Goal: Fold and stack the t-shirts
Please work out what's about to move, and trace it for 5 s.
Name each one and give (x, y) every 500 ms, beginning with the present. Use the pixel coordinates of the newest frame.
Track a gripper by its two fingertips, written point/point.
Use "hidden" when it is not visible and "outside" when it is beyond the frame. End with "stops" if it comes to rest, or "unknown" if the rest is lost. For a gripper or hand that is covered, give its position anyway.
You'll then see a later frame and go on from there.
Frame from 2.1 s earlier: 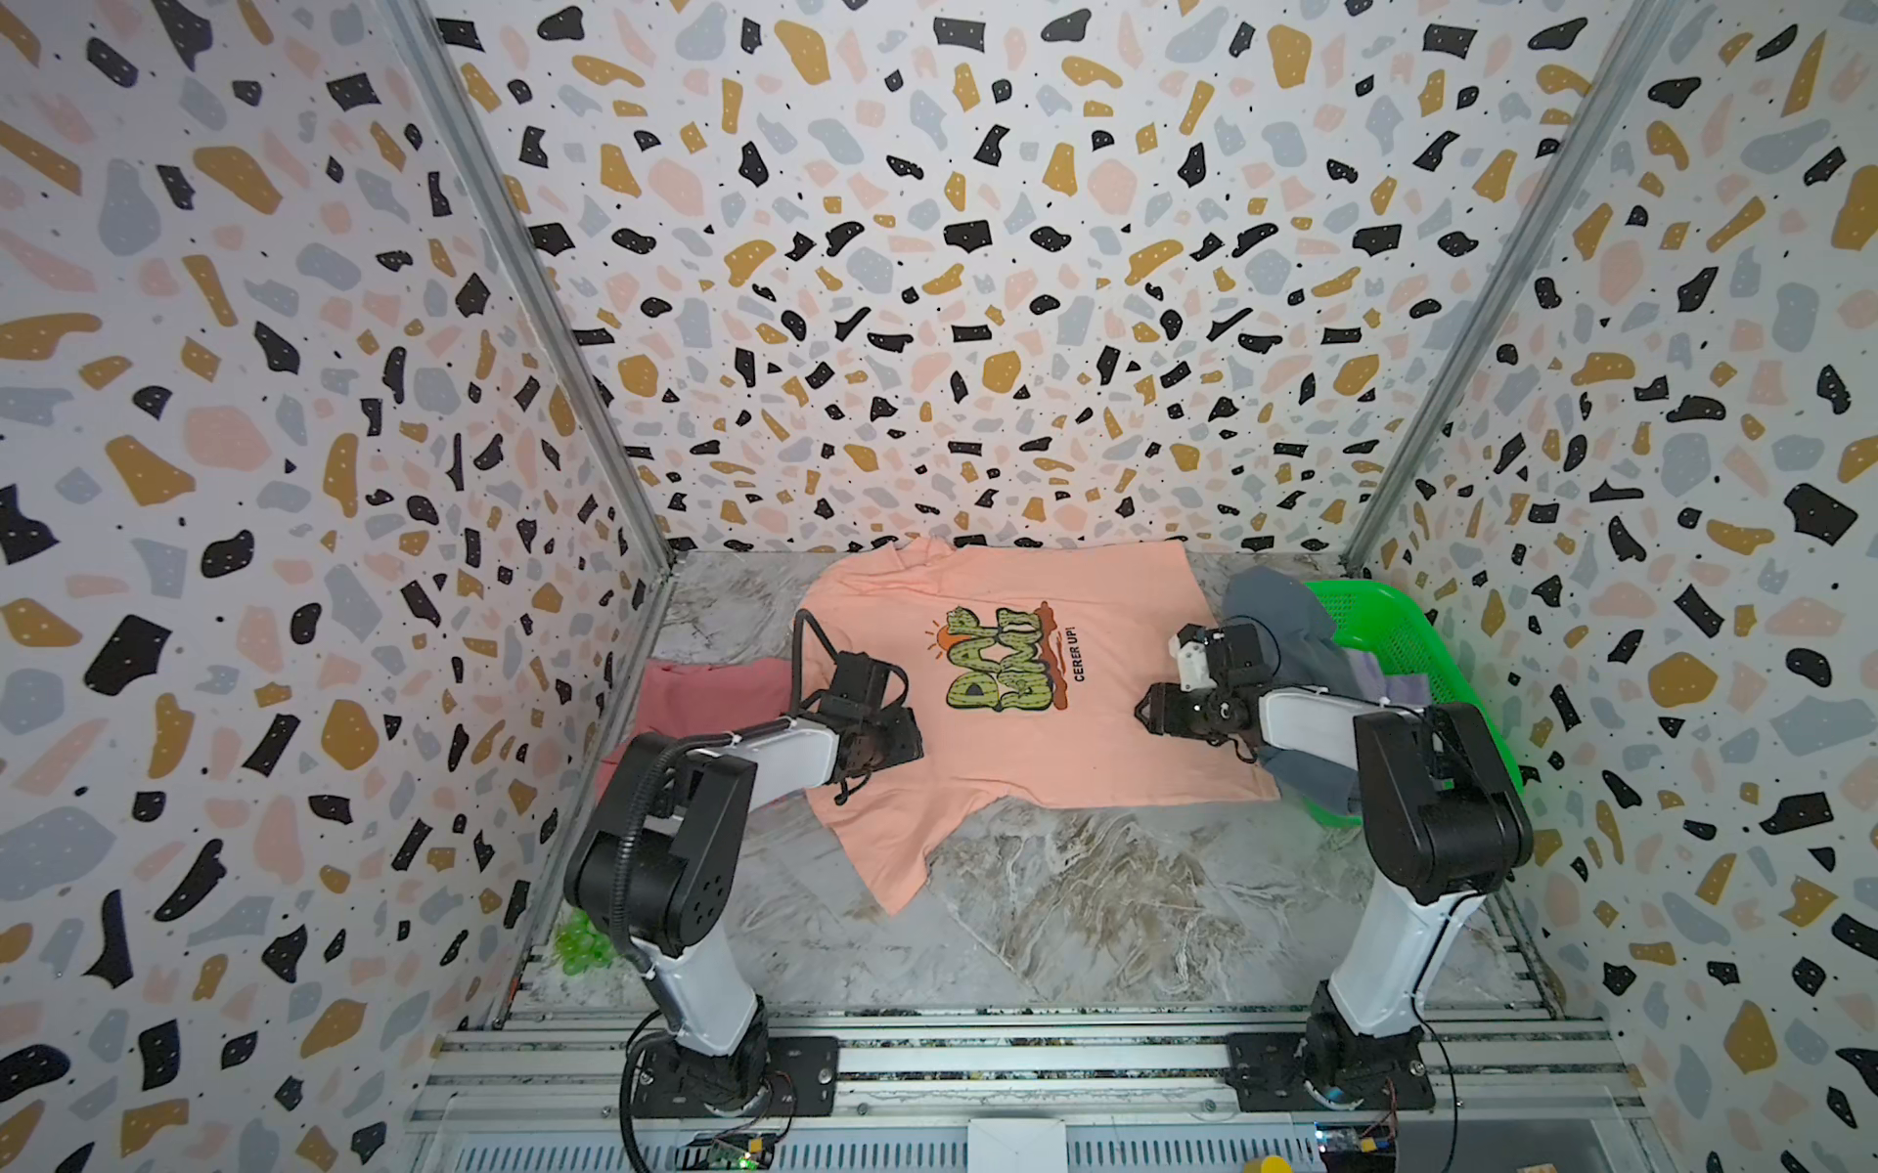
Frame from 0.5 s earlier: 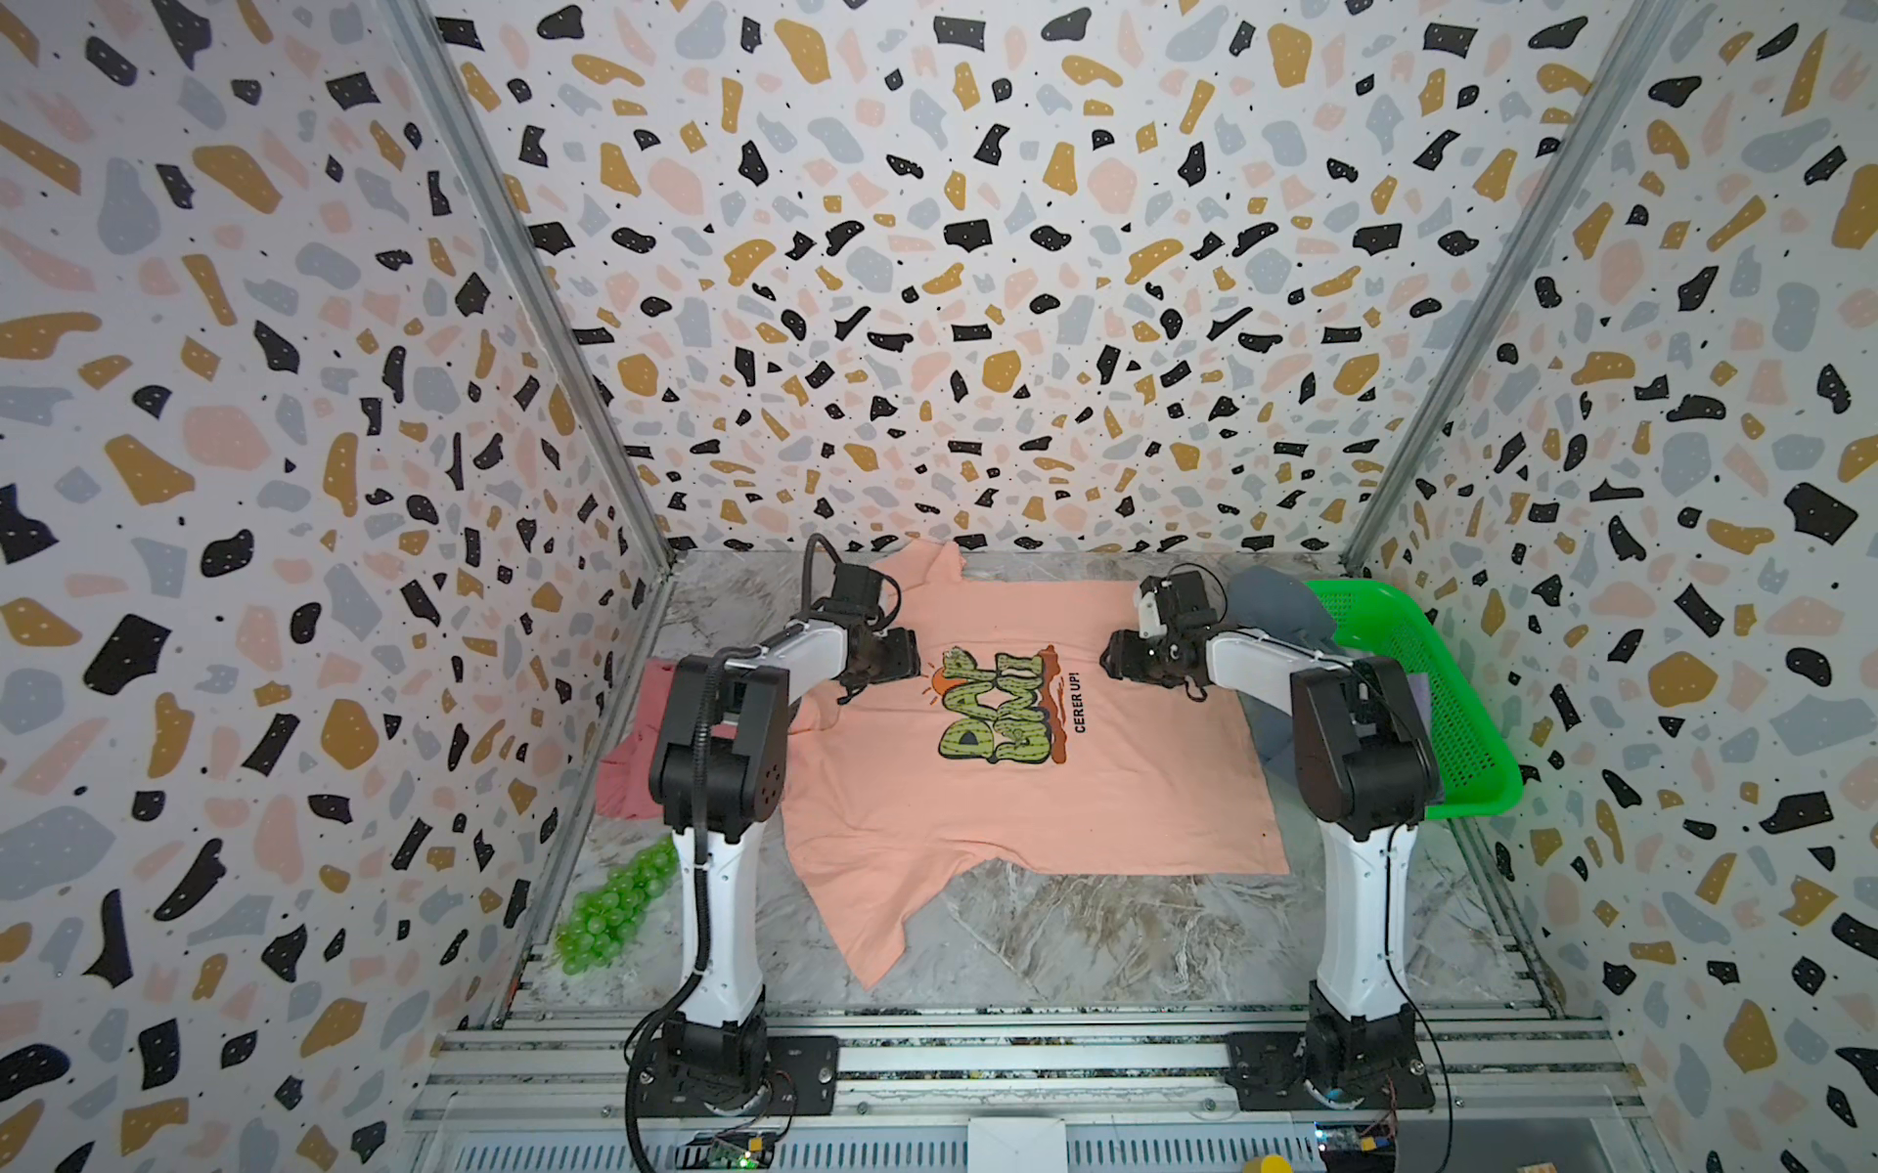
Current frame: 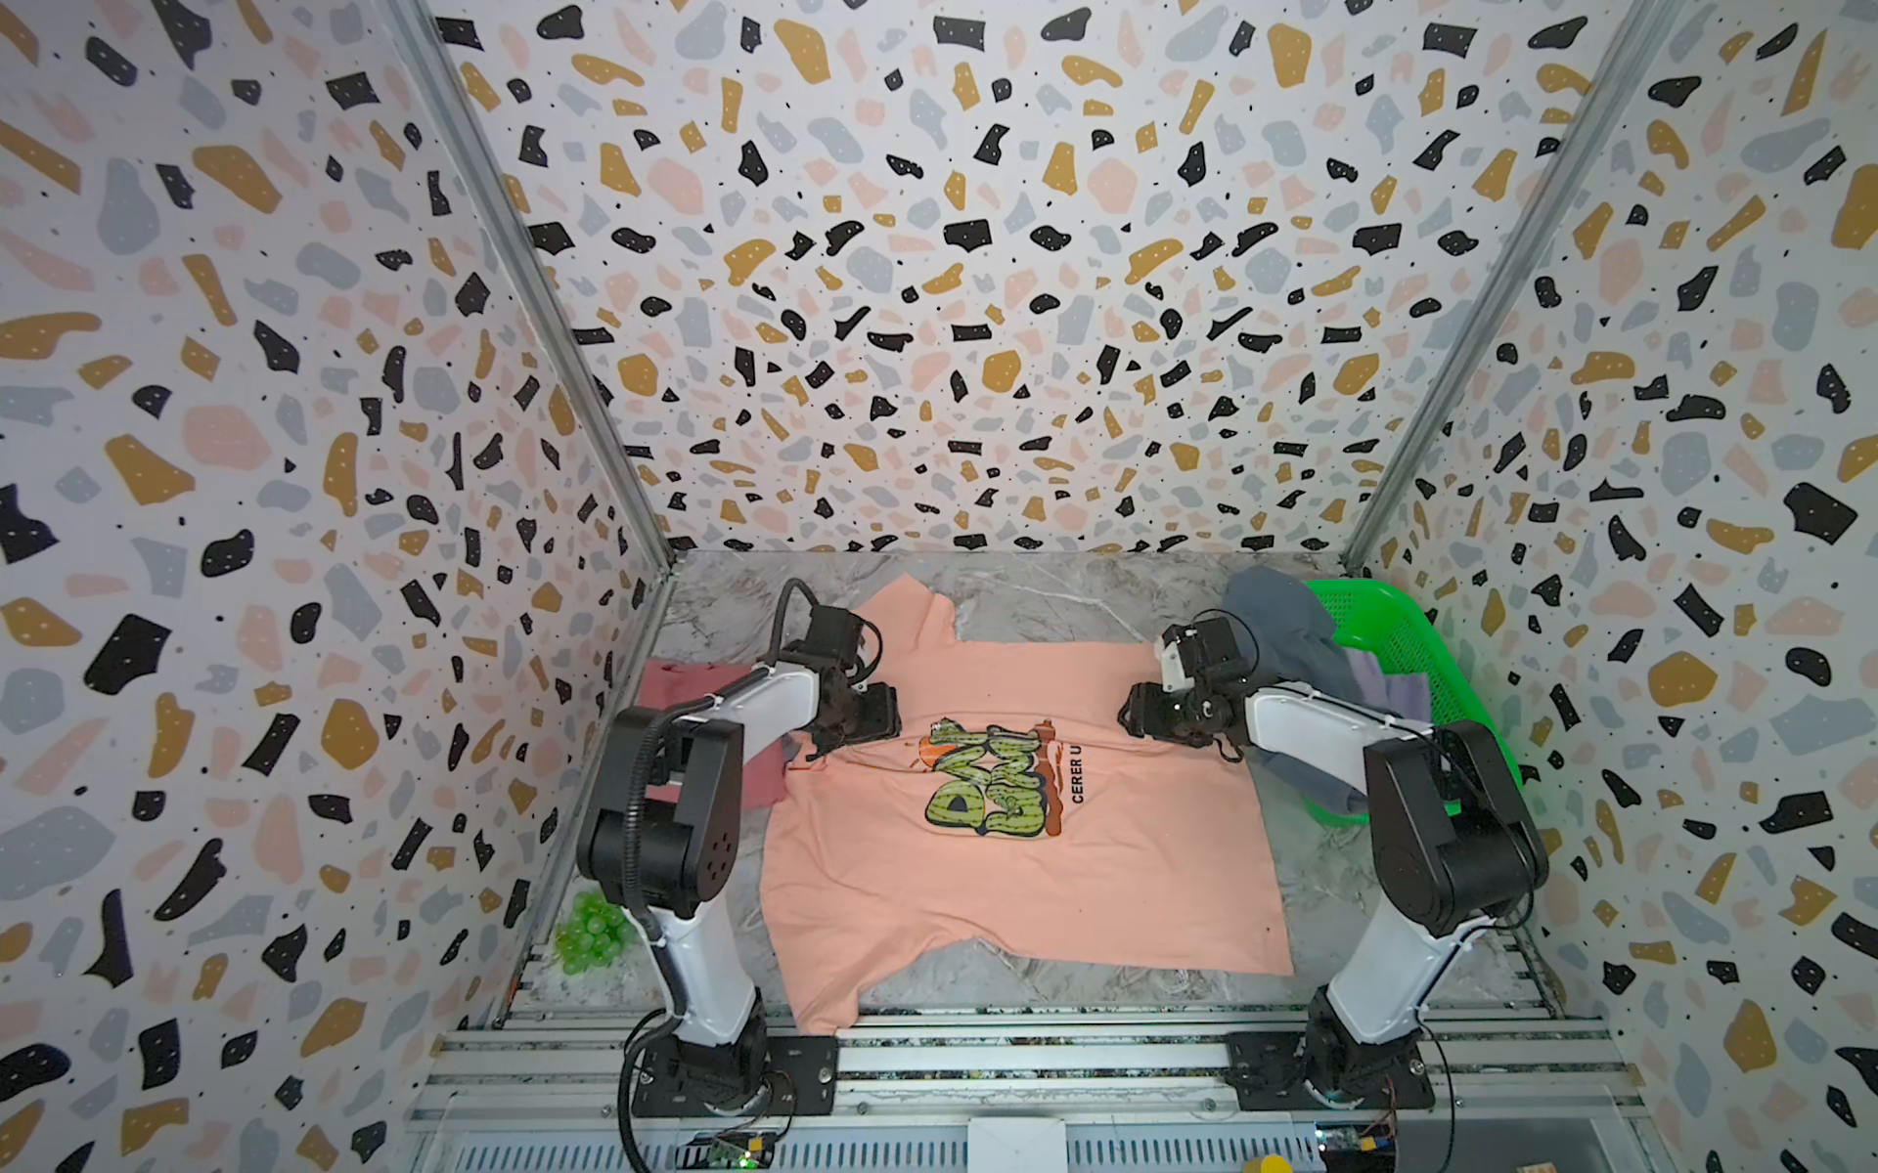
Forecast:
robot's left gripper: (858, 730)/(898, 722) (869, 577)/(906, 570) (877, 588)/(912, 577) (851, 629)/(884, 618) (821, 607)/(857, 595) (801, 603)/(834, 587) (838, 603)/(859, 593) (849, 598)/(849, 598) (837, 549)/(837, 549) (827, 568)/(827, 568) (840, 584)/(840, 584)
robot's right gripper: (1119, 714)/(1152, 721) (1134, 604)/(1173, 615) (1165, 643)/(1205, 657) (1183, 662)/(1224, 678) (1173, 671)/(1213, 687) (1167, 598)/(1207, 615) (1170, 618)/(1208, 633) (1175, 614)/(1175, 614) (1189, 554)/(1189, 554) (1183, 569)/(1209, 577) (1141, 594)/(1176, 603)

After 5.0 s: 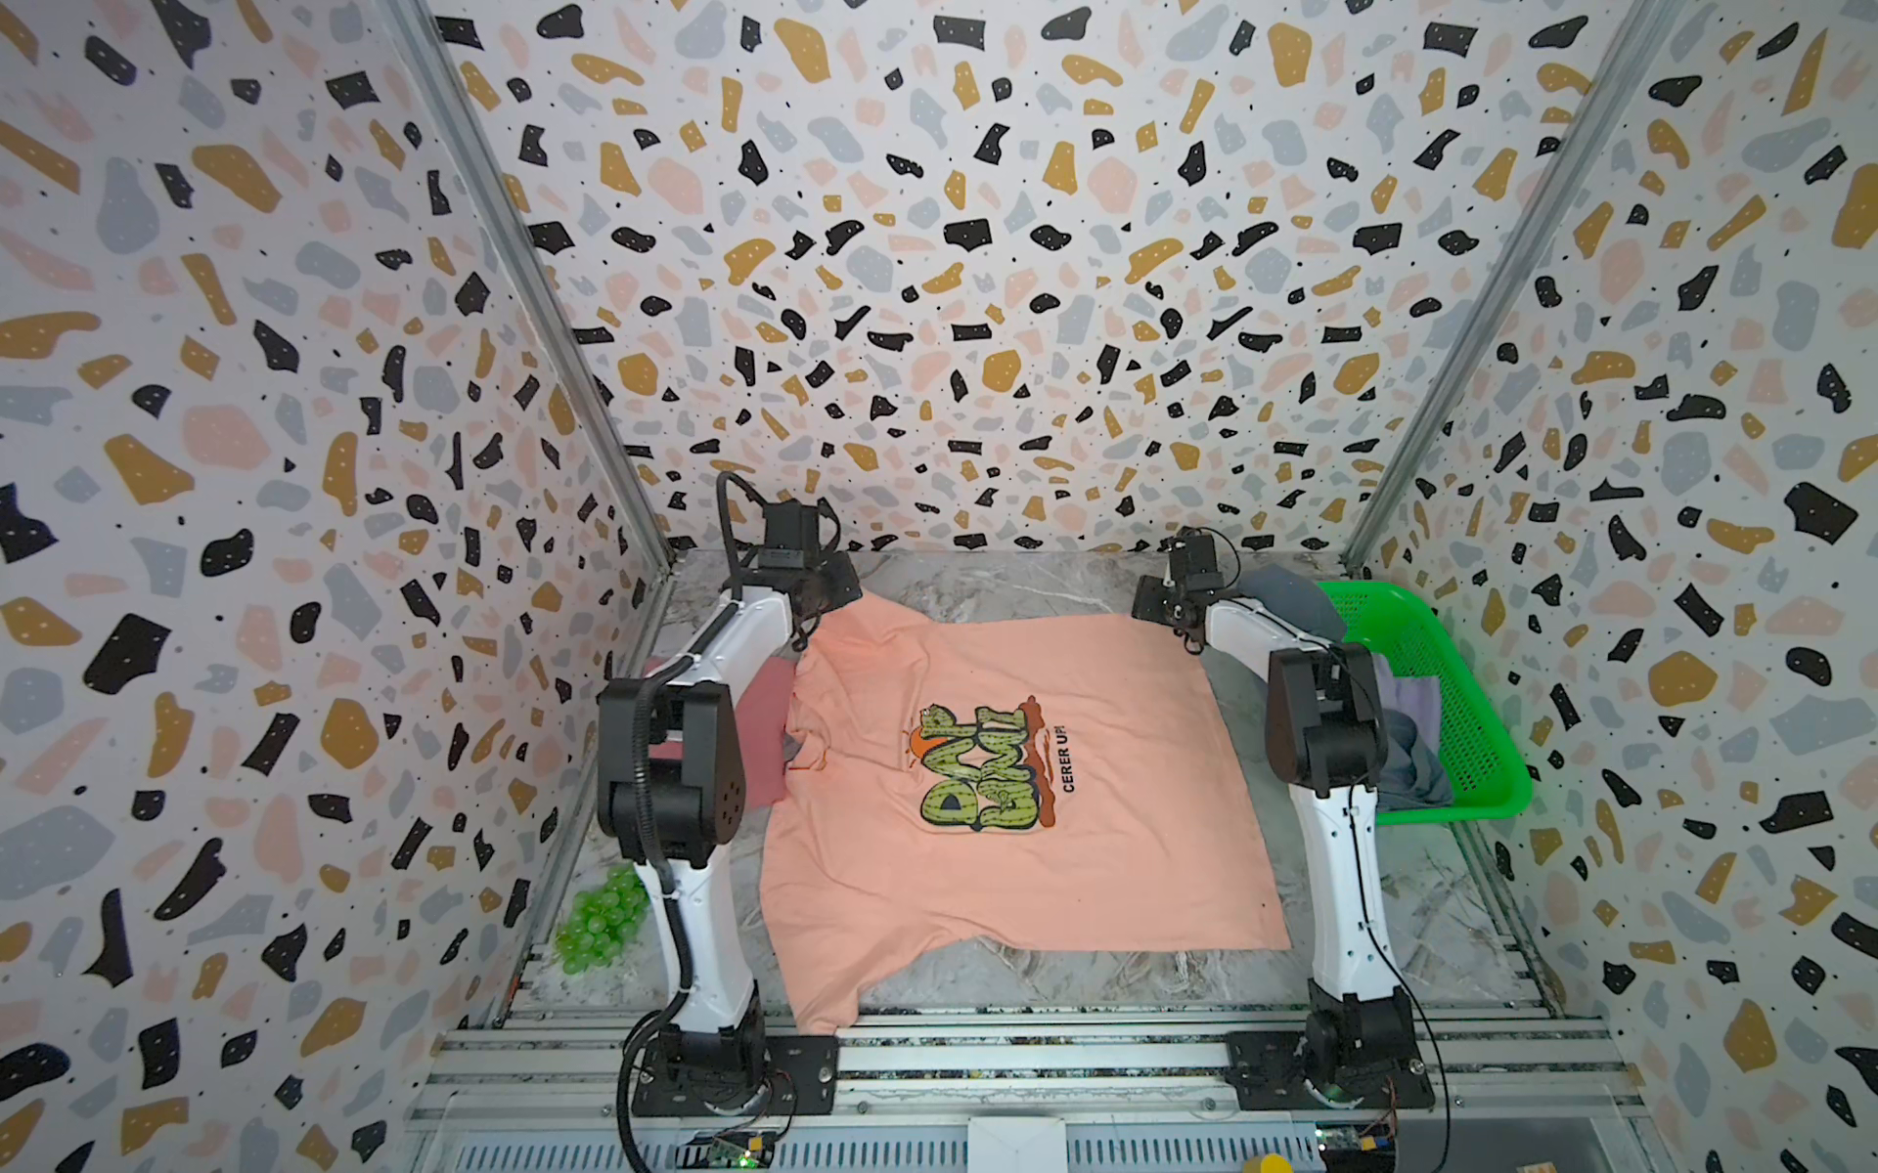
peach t-shirt with green print: (1009, 789) (1009, 789) (1009, 787) (1010, 788) (1012, 821) (1012, 821) (1015, 814) (1021, 729) (1018, 697) stops
robot's left gripper: (840, 584)/(840, 584) (842, 585)/(842, 584) (844, 575)/(844, 575) (829, 548)/(829, 548) (795, 649)/(830, 639) (812, 663)/(851, 652) (844, 723)/(879, 716) (873, 626)/(904, 619) (850, 603)/(884, 593) (824, 752)/(870, 743) (831, 857)/(878, 842)
robot's right gripper: (1140, 594)/(1176, 603) (1147, 605)/(1184, 613) (1153, 613)/(1153, 613) (1196, 571)/(1197, 571) (1220, 654)/(1252, 658) (1176, 636)/(1206, 642) (1144, 694)/(1171, 699) (1153, 617)/(1178, 625) (1158, 611)/(1189, 618) (1182, 707)/(1225, 723) (1204, 761)/(1250, 784)

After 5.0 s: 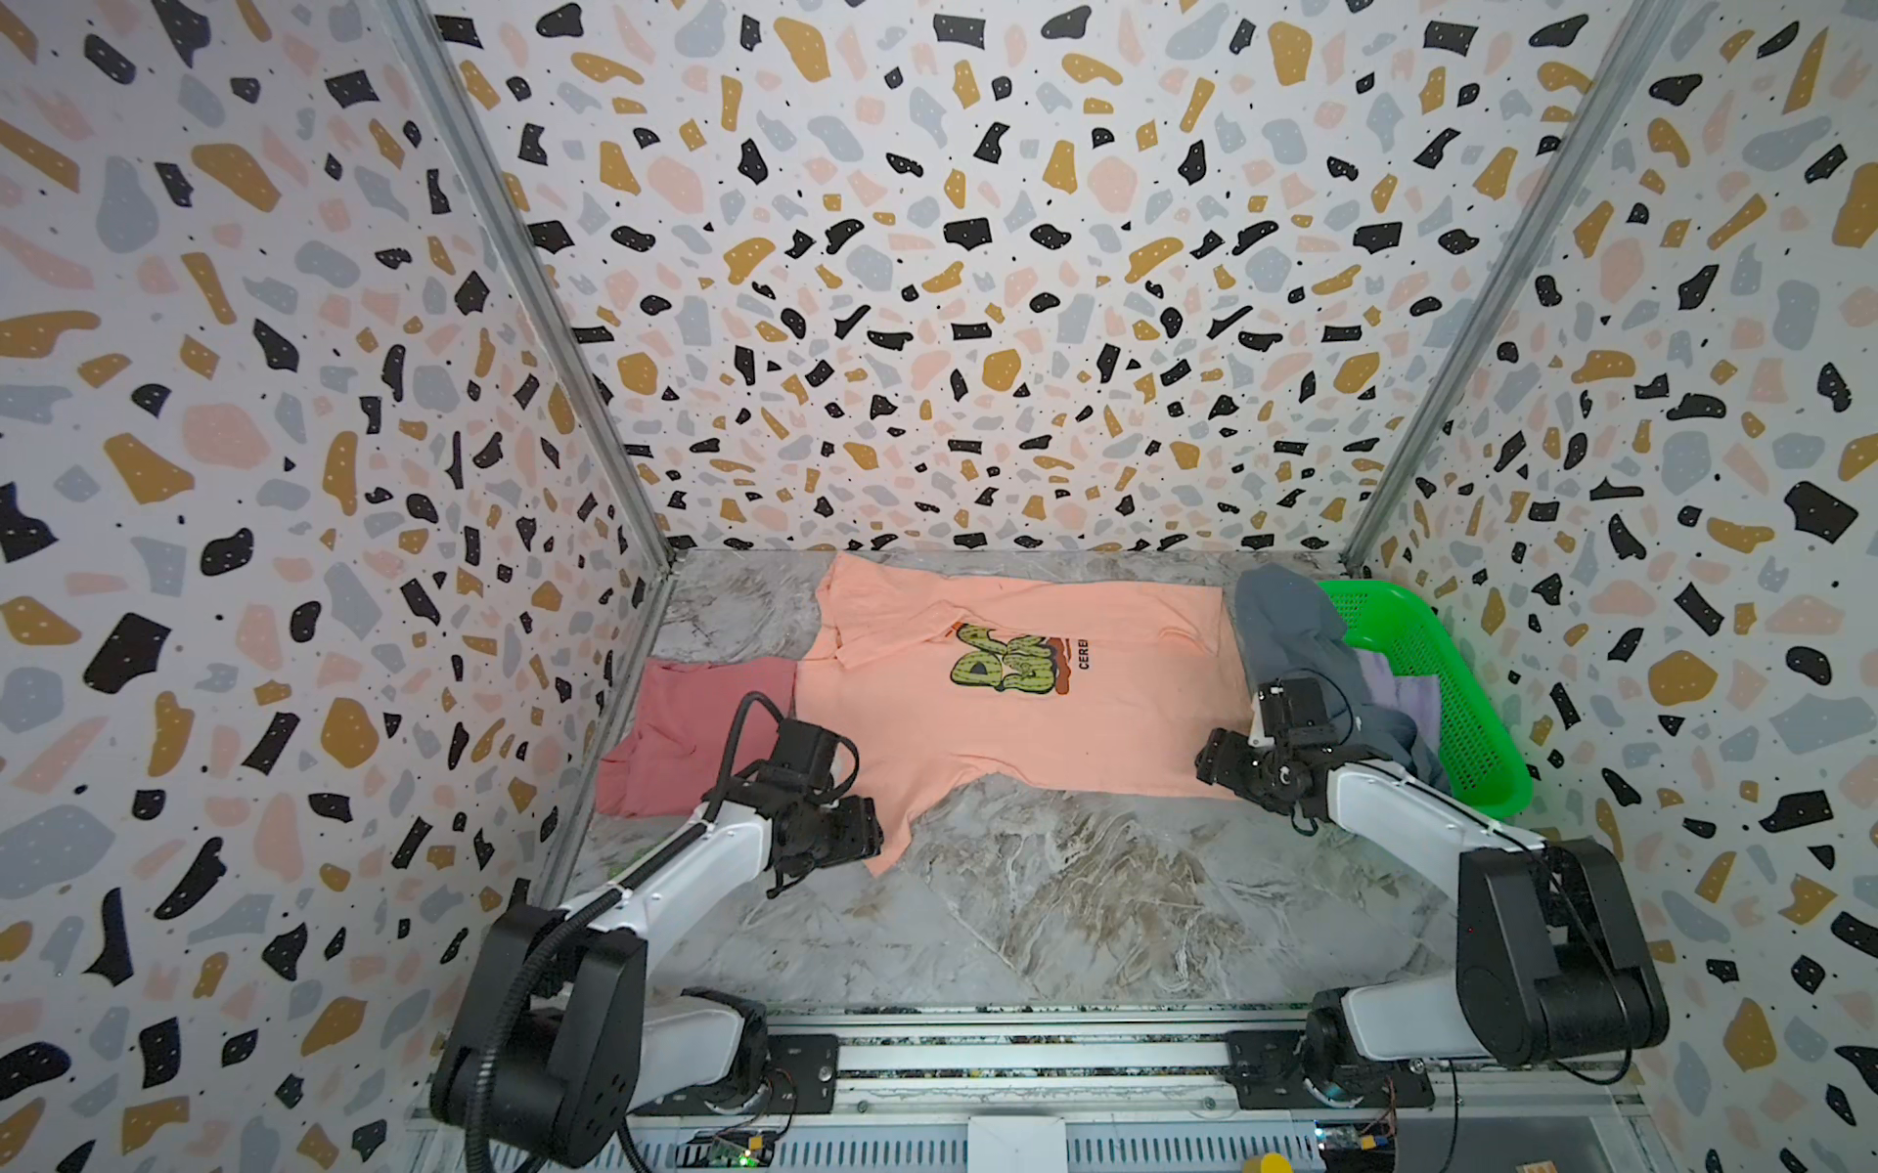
robot's left gripper: (832, 852)/(878, 838) (842, 862)/(885, 842) (875, 846)/(890, 841) (847, 839)/(847, 839) (846, 782)/(846, 782) (853, 633)/(853, 633) (870, 597)/(870, 597) (837, 559)/(871, 546) (856, 663)/(895, 646) (868, 663)/(905, 645) (941, 599)/(973, 584)
robot's right gripper: (1201, 760)/(1247, 782) (1232, 773)/(1279, 798) (1232, 779)/(1261, 793) (1243, 791)/(1243, 791) (1253, 770)/(1253, 770) (1233, 677)/(1233, 677) (1223, 659)/(1223, 659) (1236, 597)/(1268, 616) (1146, 629)/(1177, 641) (1142, 655)/(1169, 664) (1053, 802)/(1082, 803)

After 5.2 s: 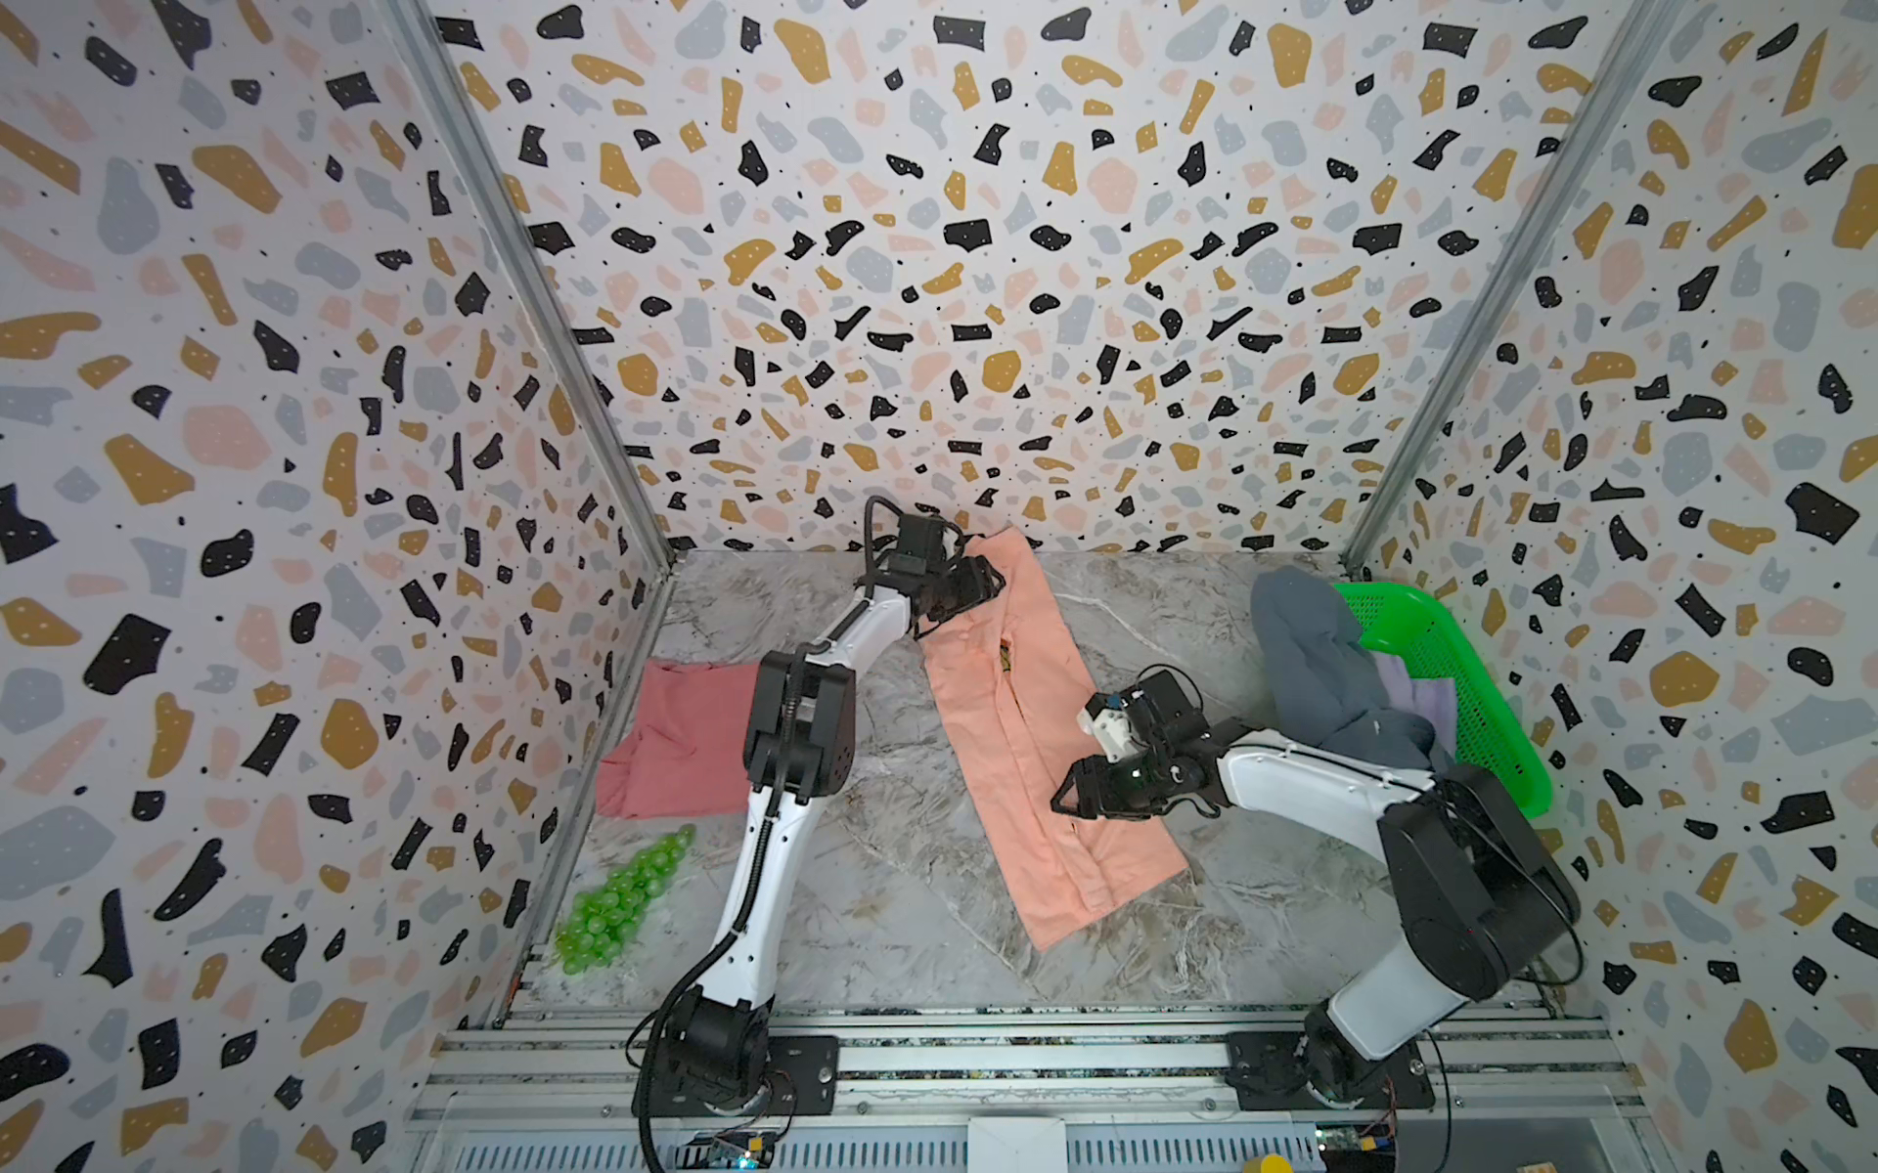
peach t-shirt with green print: (1039, 739) (1039, 739) (1036, 742) (1034, 746) (1036, 748) (1036, 748) (1036, 748) (1036, 752) (1035, 745) (1033, 691) (1033, 686)
robot's left gripper: (973, 594)/(1004, 579) (960, 610)/(997, 597) (988, 643)/(1024, 632) (1022, 646)/(1059, 640) (1006, 643)/(1043, 635) (953, 698)/(995, 693) (911, 920)/(956, 916) (951, 923)/(966, 919) (970, 909)/(970, 909) (977, 706)/(978, 706) (913, 632)/(948, 617)
robot's right gripper: (1053, 804)/(1084, 807) (1061, 785)/(1093, 785) (1049, 846)/(1081, 843) (1000, 877)/(1031, 870) (1023, 889)/(1056, 880) (1075, 832)/(1111, 832) (1109, 933)/(1147, 936) (1097, 934)/(1101, 934) (1100, 924)/(1100, 924) (1099, 735)/(1099, 735) (1107, 658)/(1148, 670)

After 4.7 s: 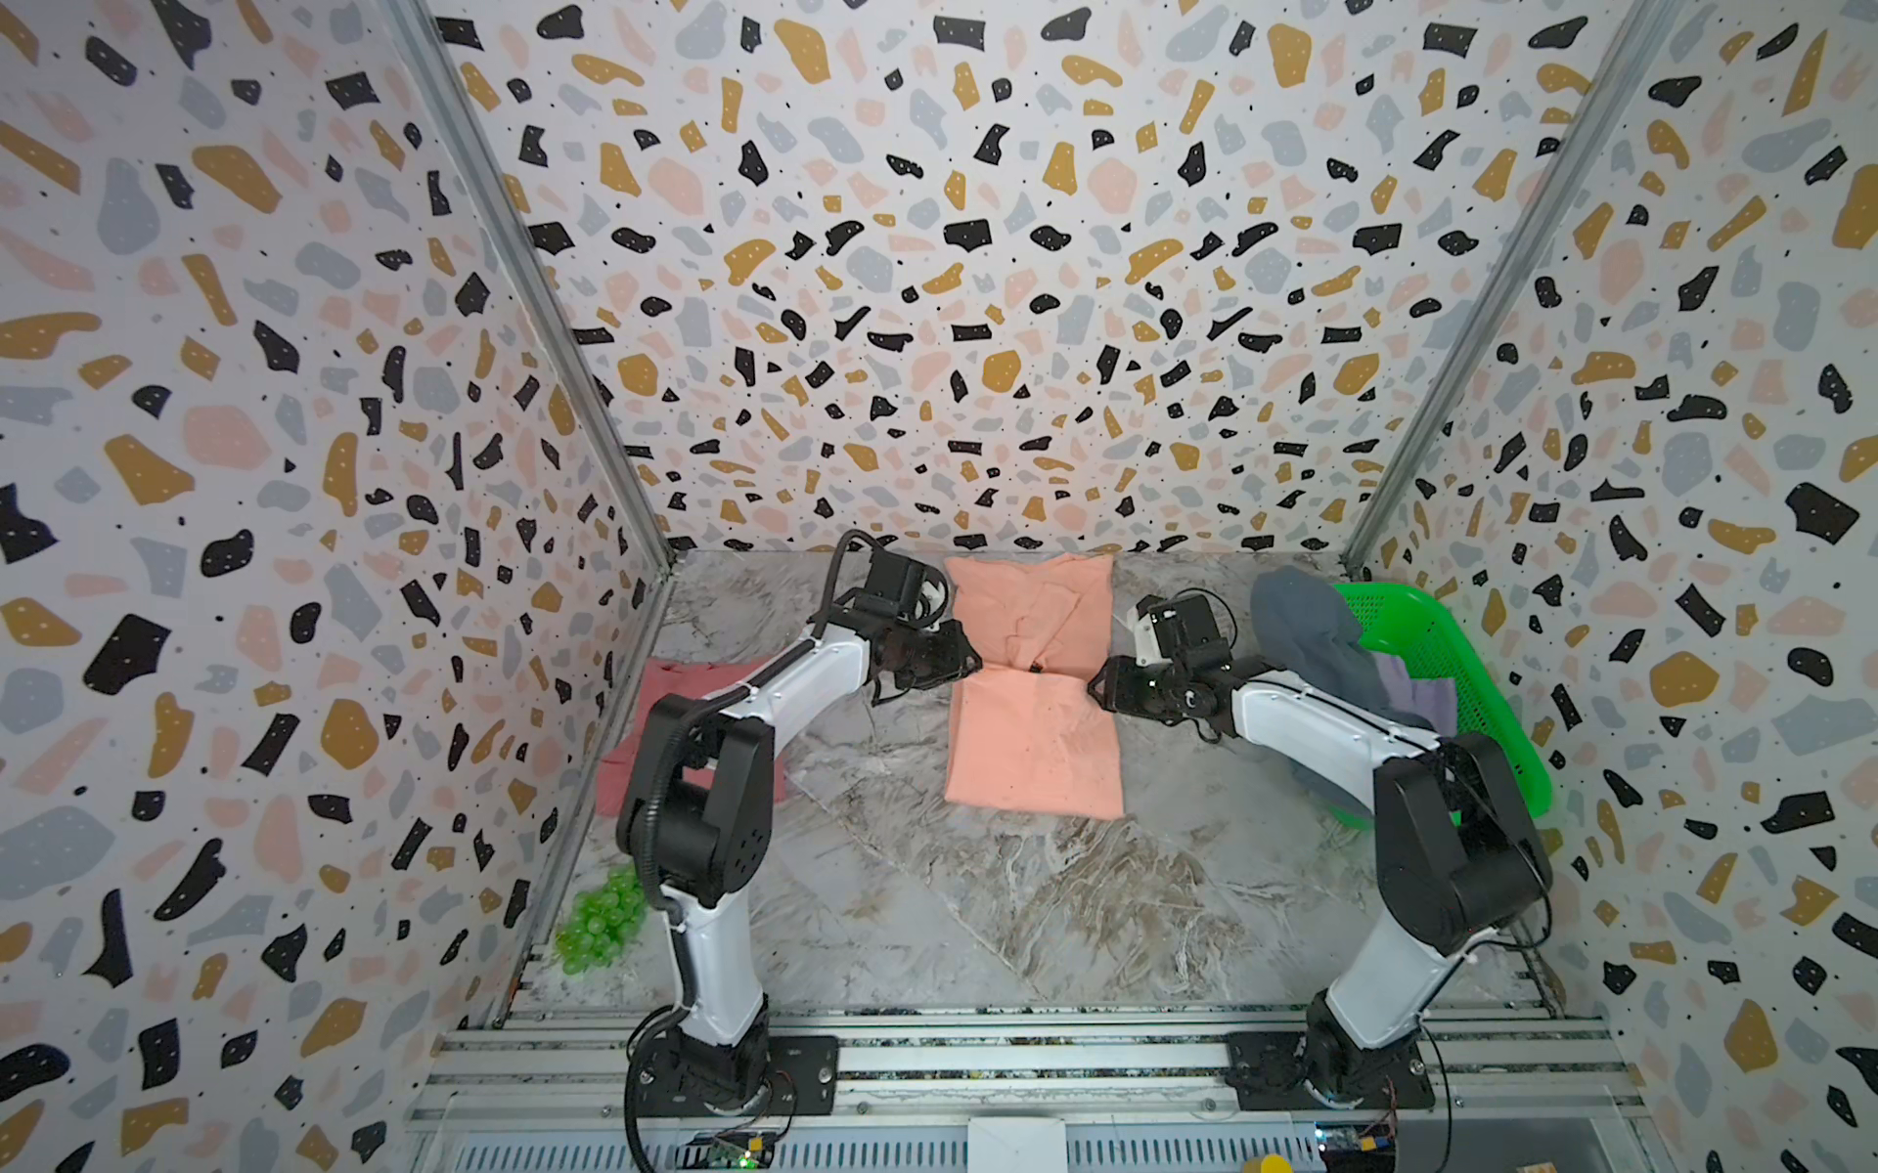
peach t-shirt with green print: (1033, 686) (1033, 686) (1033, 686) (1033, 693) (1030, 730) (1028, 738) (1025, 696) stops
robot's left gripper: (963, 665)/(979, 660) (905, 710)/(946, 696) (907, 839)/(946, 823) (957, 801)/(960, 800) (950, 869)/(950, 869) (962, 768)/(962, 768) (963, 608)/(989, 592) (914, 611)/(948, 589) (902, 761)/(944, 748) (926, 750)/(963, 736) (965, 691)/(965, 691)
robot's right gripper: (1089, 685)/(1117, 692) (1103, 744)/(1143, 755) (1097, 822)/(1133, 838) (1084, 802)/(1087, 803) (1092, 876)/(1095, 876) (1089, 796)/(1092, 797) (1069, 624)/(1101, 644) (1083, 623)/(1117, 640) (1013, 746)/(1047, 745) (1025, 766)/(1067, 760) (964, 737)/(1015, 698)

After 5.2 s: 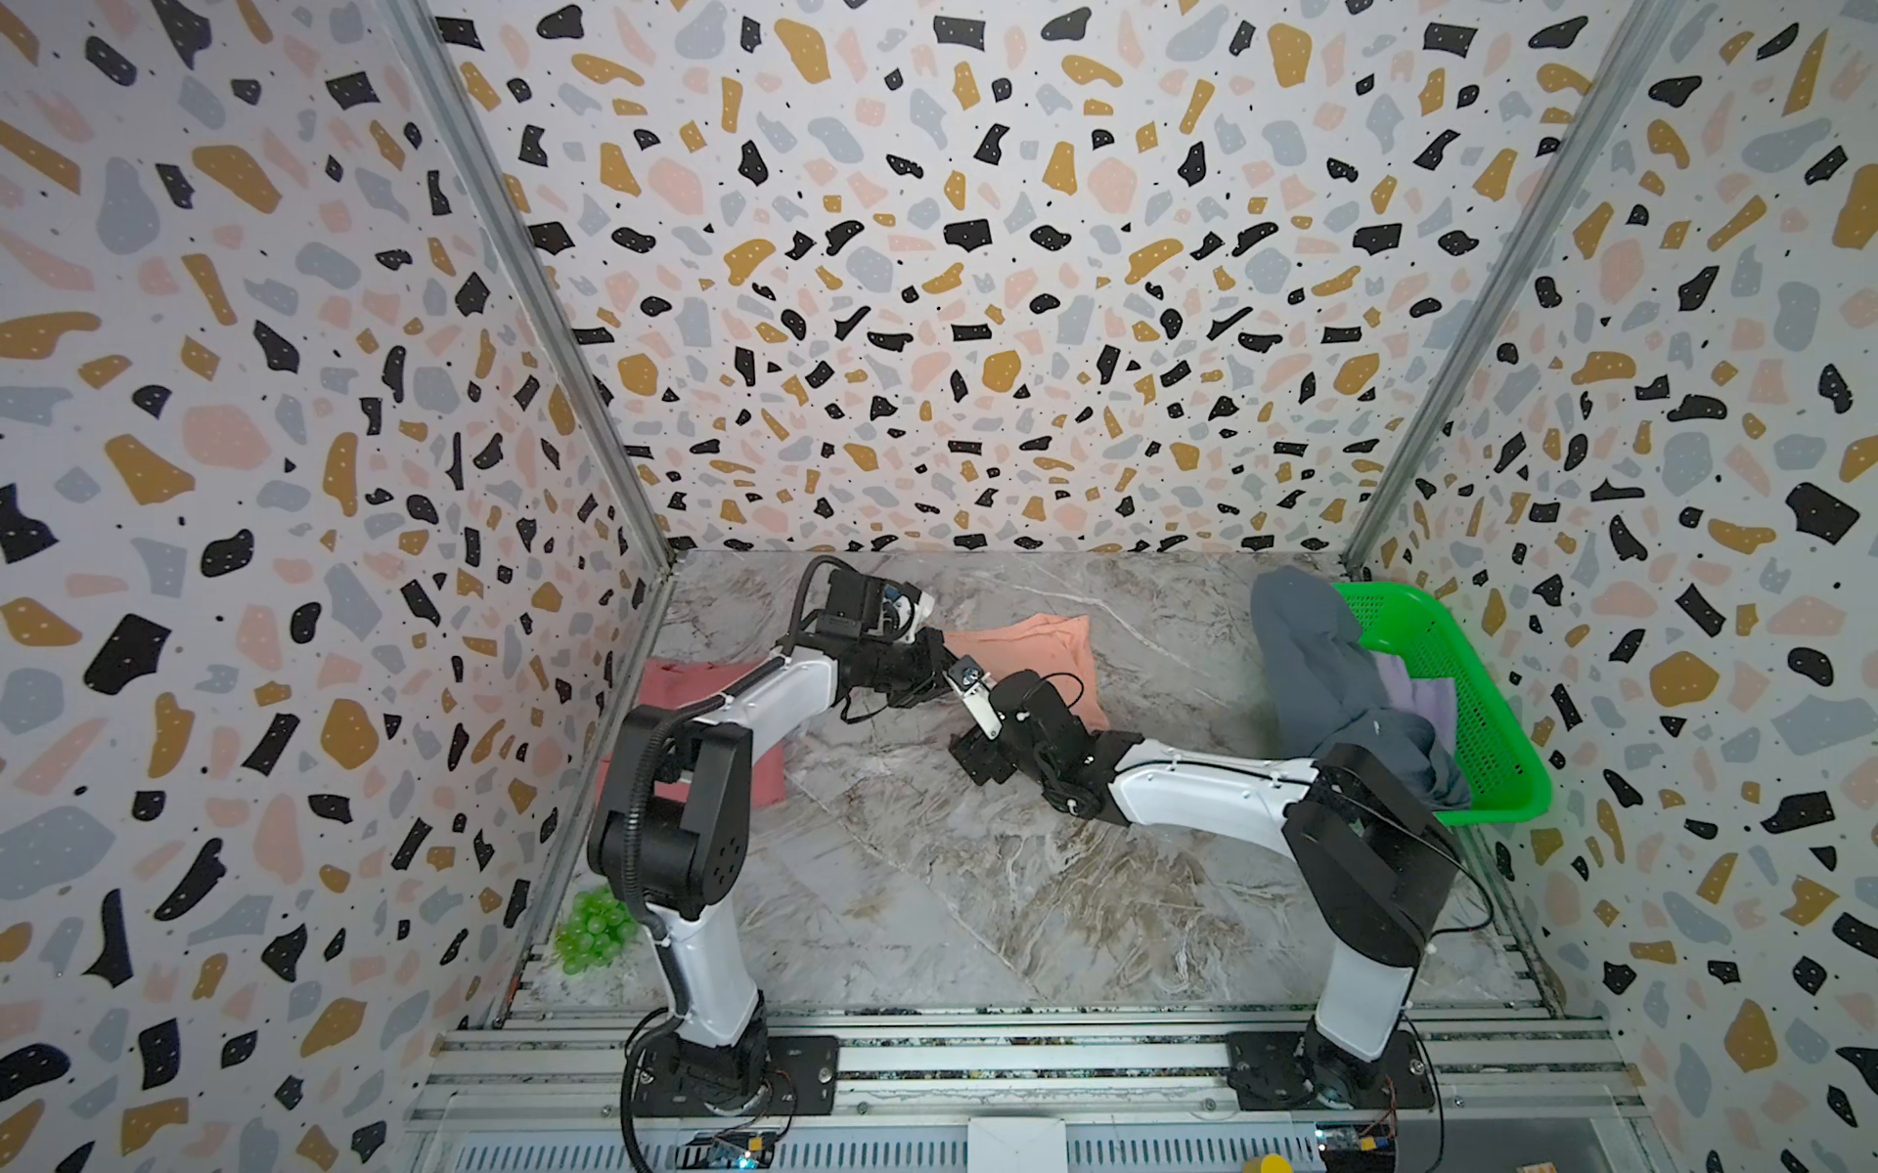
peach t-shirt with green print: (1024, 680) (1015, 680) (1004, 693) (999, 698) (1003, 700) (1016, 705) (960, 719) (856, 728) (809, 707) (775, 701) (739, 724)
robot's left gripper: (972, 676)/(974, 675) (952, 713)/(978, 691) (946, 720)/(971, 671) (944, 774)/(973, 723) (959, 780)/(986, 726) (990, 736)/(991, 728) (914, 740)/(915, 740) (790, 706)/(791, 706) (753, 682)/(755, 683) (757, 667)/(758, 667) (697, 701)/(699, 701)
robot's right gripper: (957, 733)/(1006, 690) (983, 707)/(988, 702) (994, 743)/(996, 739) (997, 744)/(1000, 741) (1001, 747)/(1003, 744) (999, 775)/(1012, 759) (1053, 697)/(1099, 670) (1093, 677)/(1142, 661) stops

